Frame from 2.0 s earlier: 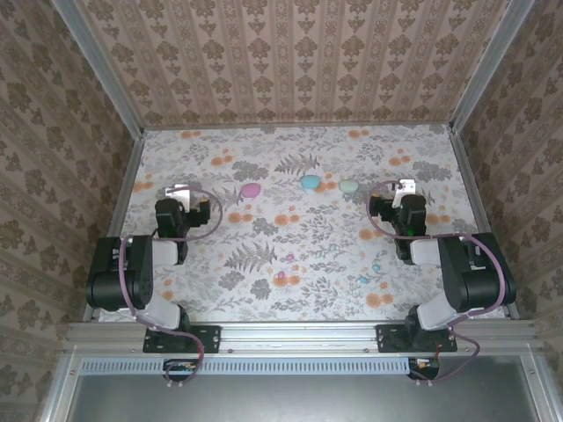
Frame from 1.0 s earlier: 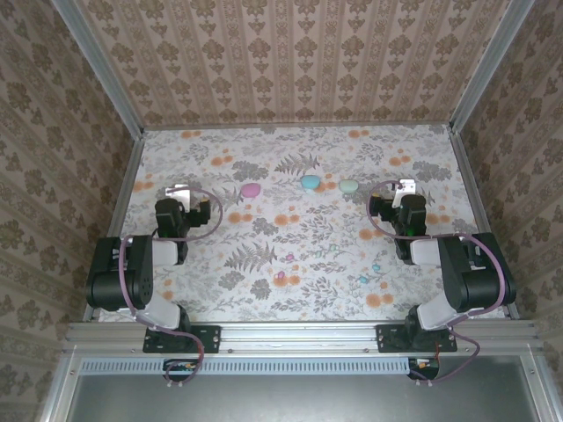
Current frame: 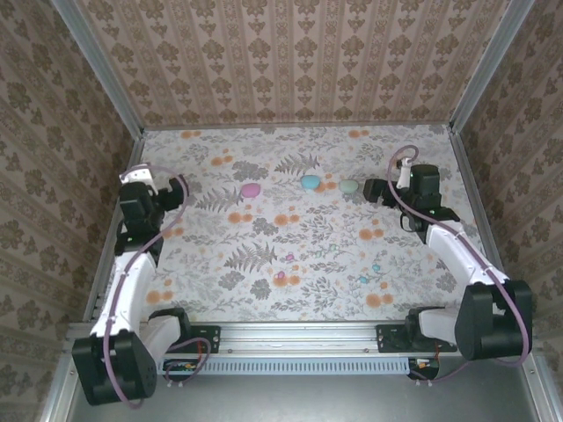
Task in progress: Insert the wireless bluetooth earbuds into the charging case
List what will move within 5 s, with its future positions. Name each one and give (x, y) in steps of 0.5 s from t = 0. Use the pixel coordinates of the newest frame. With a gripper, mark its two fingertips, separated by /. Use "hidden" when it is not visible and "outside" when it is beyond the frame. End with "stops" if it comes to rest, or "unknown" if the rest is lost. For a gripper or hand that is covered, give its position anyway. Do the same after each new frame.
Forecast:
robot's left gripper: (145, 187)/(176, 178) (187, 206)/(213, 200) (222, 218)/(248, 216) (225, 221)/(251, 219) (254, 215)/(280, 216) (266, 212)/(292, 216) (265, 210)/(291, 213) stops
robot's right gripper: (369, 184)/(398, 187) (350, 198)/(370, 198) (332, 214)/(350, 209) (340, 190)/(360, 188) (342, 171)/(360, 173) (336, 175)/(352, 179) (335, 183)/(351, 186) (341, 183)/(359, 183) (337, 191)/(355, 185) (339, 197)/(355, 191) (342, 196)/(352, 192)

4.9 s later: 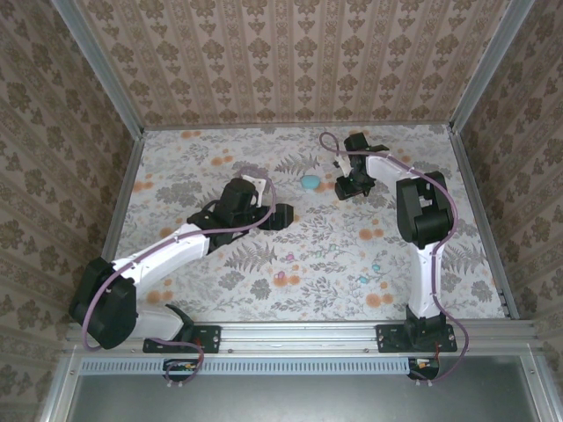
mint green charging case: hidden (327, 182) (320, 186) (311, 191) (307, 193) (297, 185) (296, 176) (297, 171) (297, 170) (300, 166) (298, 177)
robot's left gripper: (263, 208)/(290, 211) (252, 199)/(274, 195) (278, 183)/(293, 181) (291, 189)/(305, 188) (299, 190)/(309, 189) (293, 182)/(297, 181) (289, 170)/(290, 168) (290, 167)/(292, 165) (291, 167)/(292, 165) (256, 166)/(274, 174) (276, 176)/(289, 197)
robot's right gripper: (342, 196)/(353, 192) (329, 188)/(338, 181) (303, 202)/(310, 190) (303, 202)/(309, 189) (301, 202)/(308, 190) (304, 203)/(315, 184) (306, 193)/(316, 172) (298, 180)/(305, 160) (297, 179)/(301, 166) (302, 175)/(304, 163) (301, 184)/(301, 173)

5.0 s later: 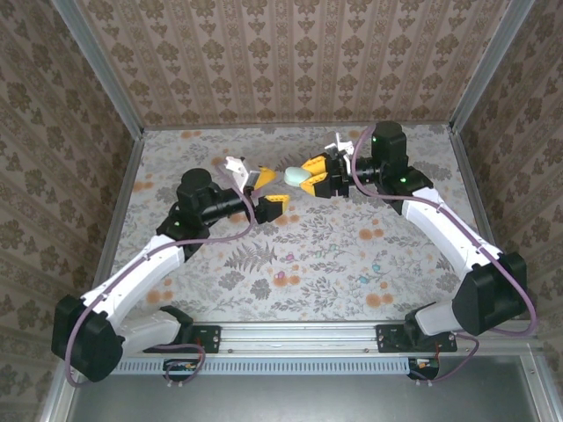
robot's left gripper: (276, 176)/(288, 197) (286, 177)/(291, 195) (289, 176)/(293, 192) (292, 178)/(295, 192) (292, 178)/(296, 191) (292, 177)/(296, 191) (293, 180)/(296, 192) (294, 179)/(297, 193) (294, 181)/(297, 191) (291, 187)/(294, 197) (293, 183)/(297, 194)
robot's right gripper: (301, 184)/(301, 173) (300, 185)/(300, 174) (300, 188)/(299, 177) (300, 188)/(298, 177) (299, 188)/(298, 177) (299, 188)/(298, 177) (299, 189)/(298, 178) (299, 189)/(297, 178) (299, 190)/(297, 177) (309, 178)/(313, 162) (305, 194)/(313, 183)

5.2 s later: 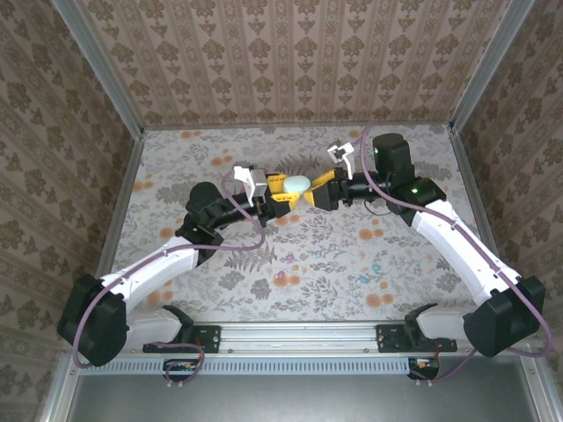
mint green charging case: (296, 186) (296, 185) (296, 182) (294, 182) (294, 181) (294, 178) (293, 177) (292, 175) stops
robot's left gripper: (294, 183)/(298, 194) (294, 185)/(298, 195) (293, 185)/(298, 194) (291, 180)/(295, 190) (291, 179)/(296, 189) (291, 177)/(296, 187) (291, 176)/(296, 186) (289, 172)/(297, 187) (290, 168)/(298, 184) stops
robot's right gripper: (305, 195)/(312, 185) (304, 184)/(313, 175) (302, 171)/(313, 165) (308, 173)/(319, 164) (297, 171)/(304, 176) (292, 173)/(296, 181) (293, 173)/(294, 178) (293, 170)/(294, 176) (293, 166)/(293, 171) stops

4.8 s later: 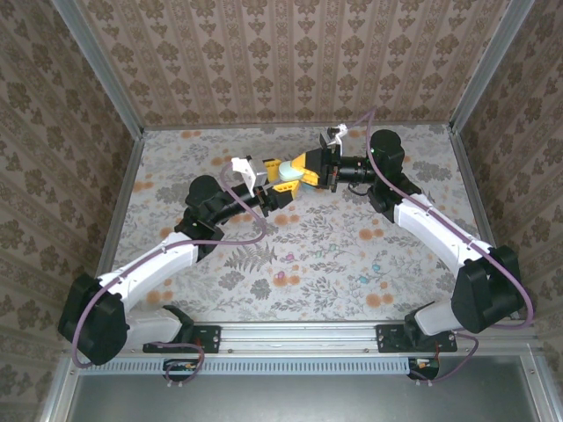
robot's left gripper: (290, 167)/(299, 183) (291, 167)/(299, 181) (291, 167)/(299, 181) (292, 169)/(298, 179) (293, 172)/(299, 182) (296, 175)/(300, 186) (298, 177)/(302, 188) (298, 178)/(303, 188) (298, 176)/(303, 186) (301, 179)/(305, 189) (291, 171)/(297, 180)
robot's right gripper: (292, 165)/(293, 171) (292, 166)/(293, 172) (292, 166)/(292, 171) (292, 166)/(293, 171) (311, 168)/(317, 169) (308, 187)/(318, 179) (304, 182)/(314, 174) (307, 187)/(317, 176) (304, 182)/(314, 173) (300, 167)/(312, 161) (329, 154)/(342, 152)

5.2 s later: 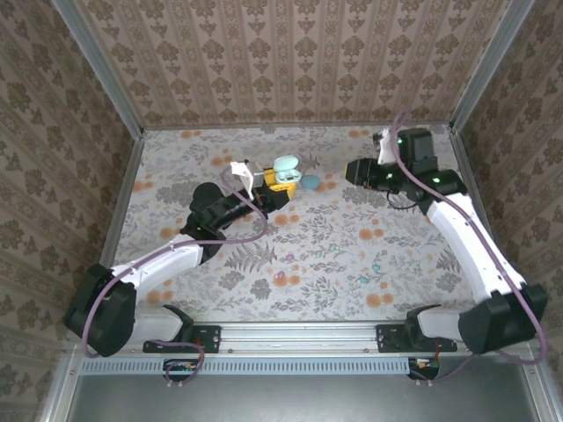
mint green charging case: (287, 171) (276, 173) (271, 183) (272, 185) (272, 185) (270, 185) (271, 187) (272, 187) (270, 188) stops
robot's left gripper: (288, 175)/(294, 183) (277, 177)/(283, 186) (271, 187)/(278, 196) (273, 189)/(279, 198) (273, 189)/(279, 198) (272, 189)/(278, 198) (272, 191)/(279, 200) (273, 192)/(279, 201) (271, 192)/(278, 201) stops
robot's right gripper: (344, 172)/(354, 174) (336, 232)/(346, 235) (327, 237)/(337, 238) (328, 244)/(338, 245) (325, 248)/(334, 249) (327, 241)/(337, 242) (324, 250)/(331, 251) (321, 252)/(328, 253) (323, 245)/(333, 244) (323, 249)/(332, 247) (320, 249)/(327, 247)

